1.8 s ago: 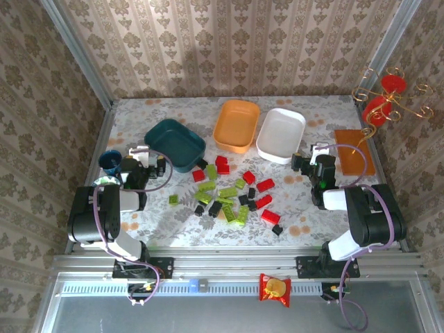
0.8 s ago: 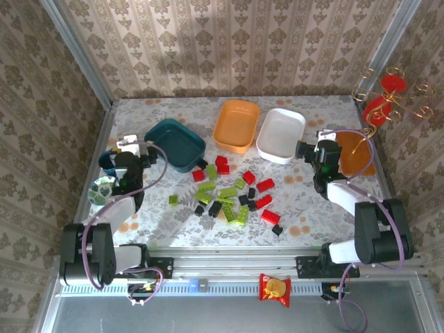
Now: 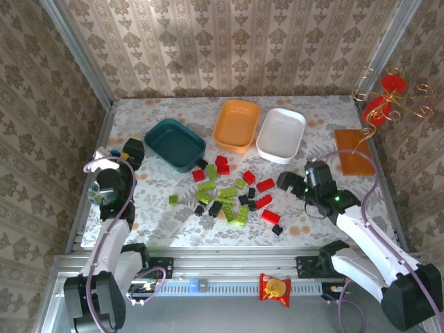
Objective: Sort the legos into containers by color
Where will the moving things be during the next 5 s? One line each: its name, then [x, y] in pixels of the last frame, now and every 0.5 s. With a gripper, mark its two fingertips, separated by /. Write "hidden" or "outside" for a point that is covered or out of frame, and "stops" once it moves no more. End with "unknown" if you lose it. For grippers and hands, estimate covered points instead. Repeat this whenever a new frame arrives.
robot's left gripper: [126, 152]/[135, 138] [165, 161]/[176, 152] [173, 167]/[185, 159] [174, 169]/[188, 161] [167, 172]/[185, 164] [162, 179]/[180, 171] [166, 194]/[183, 188] [170, 200]/[182, 197] [175, 188]/[189, 184] [178, 185]/[189, 183] [174, 183]/[188, 180]
robot's right gripper: [282, 180]/[302, 189] [275, 227]/[292, 228] [271, 229]/[282, 227] [263, 222]/[269, 221] [266, 138]/[271, 140] [270, 135]/[283, 139] [272, 139]/[287, 143] [276, 141]/[291, 146] stops

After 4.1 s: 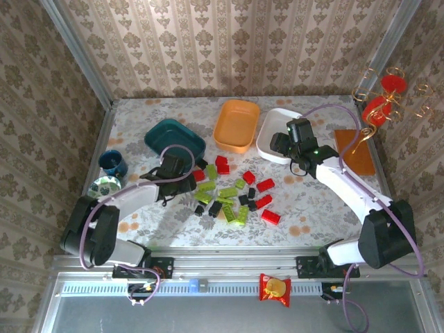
robot's left gripper: [176, 186]/[191, 183] [178, 185]/[188, 183] [174, 181]/[187, 179] [175, 178]/[186, 176] [175, 183]/[182, 182] [165, 142]/[171, 140] [165, 144]/[180, 137] [173, 153]/[195, 148] [165, 174]/[186, 168] stops
robot's right gripper: [277, 141]/[292, 146] [277, 140]/[293, 146] [277, 140]/[293, 146] [278, 140]/[293, 145] [278, 141]/[294, 146] [277, 148]/[292, 153] [269, 176]/[285, 179] [248, 180]/[263, 180] [240, 172]/[252, 171] [242, 172]/[257, 169] [246, 173]/[254, 172]

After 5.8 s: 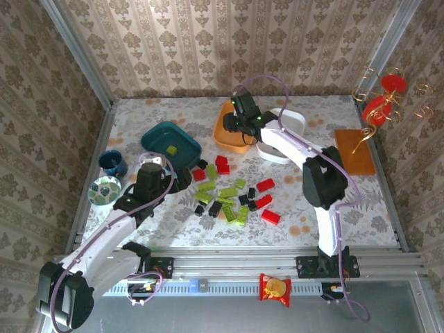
robot's left gripper: [164, 178]/[186, 172] [168, 187]/[189, 183] [184, 206]/[200, 206] [189, 209]/[203, 210] [190, 209]/[202, 211] [196, 203]/[201, 204] [223, 159]/[228, 159] [270, 134]/[275, 134] [260, 130]/[274, 130] [214, 151]/[233, 151] [186, 170]/[207, 172]
robot's right gripper: [228, 121]/[236, 121] [227, 118]/[241, 119] [241, 134]/[256, 135] [245, 133]/[260, 135] [246, 134]/[261, 136] [248, 136]/[263, 137] [274, 145]/[290, 149] [290, 149]/[306, 154] [278, 159]/[295, 162] [265, 179]/[281, 183] [262, 179]/[276, 189]

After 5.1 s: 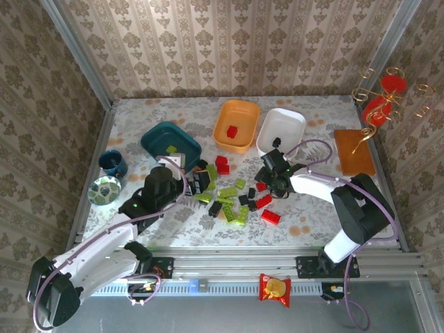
long red lego brick: [265, 185] [265, 185] [245, 148] [233, 131] [239, 139] [243, 141] stops
long green lego brick: [203, 198] [203, 198] [203, 198] [203, 198] hidden hidden hidden hidden hidden [180, 148] [180, 148]
robot's left gripper: [185, 171]/[206, 172] [181, 171]/[203, 173] [175, 173]/[198, 174] [170, 181]/[192, 180] [184, 188]/[204, 187] [192, 191]/[212, 194] [196, 194]/[210, 198] [186, 171]/[201, 172] [167, 145]/[181, 142] [165, 134]/[185, 128] [172, 155]/[195, 152]
robot's right gripper: [261, 178]/[275, 188] [265, 180]/[271, 184] [245, 139]/[251, 141] [229, 120]/[237, 121] [232, 122]/[247, 123] [241, 132]/[257, 133] [242, 129]/[258, 131] [243, 132]/[259, 134] [250, 141]/[265, 143] [248, 163]/[264, 165] [226, 174]/[242, 174]

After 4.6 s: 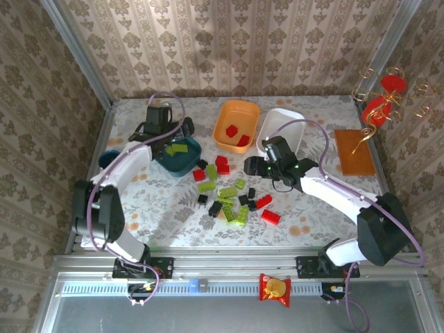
small red lego brick: [223, 169] hidden hidden hidden hidden hidden hidden [225, 142] stops
robot's left gripper: [167, 131]/[189, 125] [170, 162]/[193, 159] [165, 173]/[188, 170] [165, 174]/[188, 172] [166, 176]/[189, 173] [166, 176]/[189, 174] [175, 183]/[196, 181] [193, 183]/[215, 186] [195, 186]/[215, 189] [199, 187]/[211, 189] [207, 189]/[216, 191]
robot's right gripper: [247, 166]/[263, 168] [221, 174]/[237, 173] [216, 170]/[231, 169] [219, 172]/[231, 171] [232, 173]/[242, 173] [231, 130]/[240, 131] [223, 124]/[238, 125] [239, 140]/[255, 141] [244, 145]/[260, 146] stops

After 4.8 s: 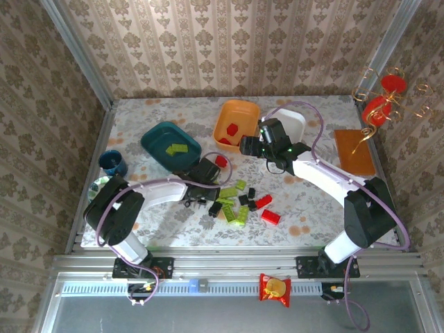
long green lego brick: hidden hidden hidden hidden hidden hidden [189, 146] [189, 155] stops
small red lego brick: [221, 161] [219, 158] [218, 155] stops
robot's left gripper: [205, 189]/[214, 191] [208, 186]/[212, 187] [192, 171]/[212, 174] [176, 173]/[201, 175] [174, 175]/[198, 177] [162, 173]/[188, 173] [156, 178]/[182, 177] [162, 181]/[188, 180] [186, 195]/[206, 197] [196, 198]/[208, 201] [202, 190]/[210, 191]
robot's right gripper: [244, 144]/[261, 146] [244, 144]/[261, 146] [239, 151]/[255, 153] [235, 164]/[251, 165] [240, 167]/[247, 167] [224, 162]/[230, 161] [185, 146]/[191, 145] [182, 142]/[196, 141] [223, 154]/[237, 154] [234, 154]/[248, 154] [243, 156]/[258, 157]

